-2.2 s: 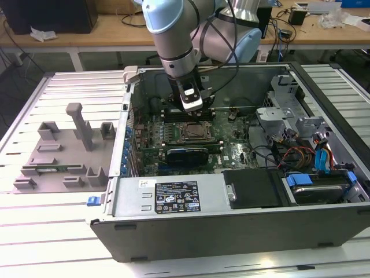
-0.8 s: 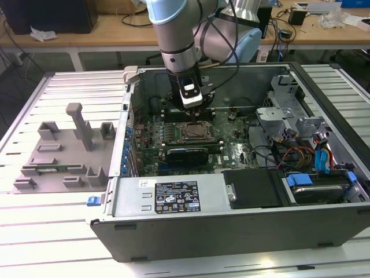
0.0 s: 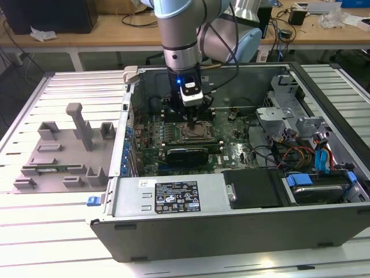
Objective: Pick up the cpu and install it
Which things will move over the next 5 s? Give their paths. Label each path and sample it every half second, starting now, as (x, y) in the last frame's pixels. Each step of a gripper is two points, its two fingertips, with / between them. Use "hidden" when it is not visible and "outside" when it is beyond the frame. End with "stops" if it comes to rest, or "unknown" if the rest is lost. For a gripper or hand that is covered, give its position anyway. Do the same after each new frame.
gripper: (193, 127)/(193, 127) (193, 128)/(193, 128) (197, 130)/(197, 130) (199, 130)/(199, 130) (200, 129)/(199, 129) (200, 129)/(200, 129) (201, 129)/(200, 129) (197, 130)/(197, 130) (195, 130)/(195, 130) (195, 128)/(195, 128) (195, 124)/(195, 124)

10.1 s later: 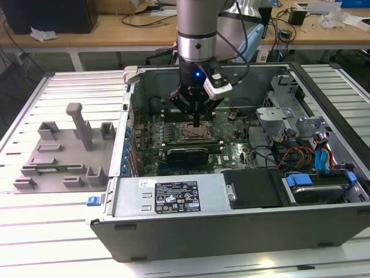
gripper: (197, 126)/(197, 126) (197, 127)/(197, 127) (197, 129)/(197, 129) (196, 131)/(195, 131) (195, 131)/(195, 131) (195, 132)/(194, 132) (194, 132)/(194, 132) (193, 133)/(193, 133) (192, 135)/(192, 135) stops

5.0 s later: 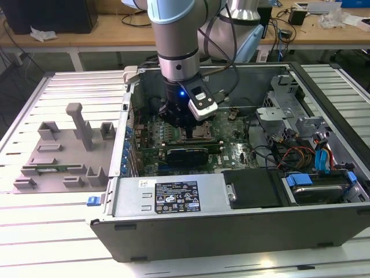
gripper: (190, 137)/(190, 137) (190, 137)/(190, 137) (190, 136)/(189, 136) (189, 137)/(189, 137) (185, 139)/(184, 139) stops

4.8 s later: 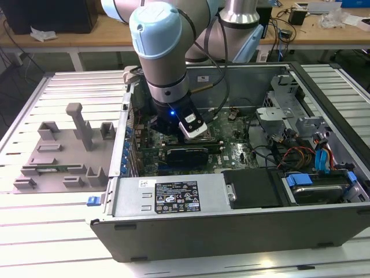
gripper: (182, 140)/(182, 140) (182, 140)/(182, 140) (182, 140)/(181, 140) (182, 135)/(181, 135) (182, 133)/(182, 133) (186, 133)/(186, 133) (190, 132)/(190, 132) stops

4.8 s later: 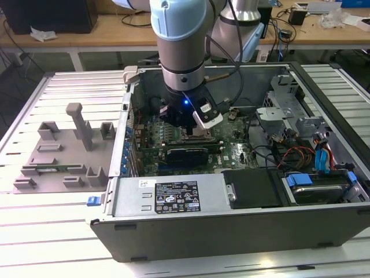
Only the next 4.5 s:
gripper: (190, 133)/(190, 133) (190, 133)/(190, 133) (189, 134)/(189, 134) (186, 135)/(186, 135) (186, 136)/(186, 136) (185, 138)/(185, 138) (184, 136)/(184, 136) (183, 138)/(183, 138) (182, 139)/(182, 139) (181, 139)/(180, 139)

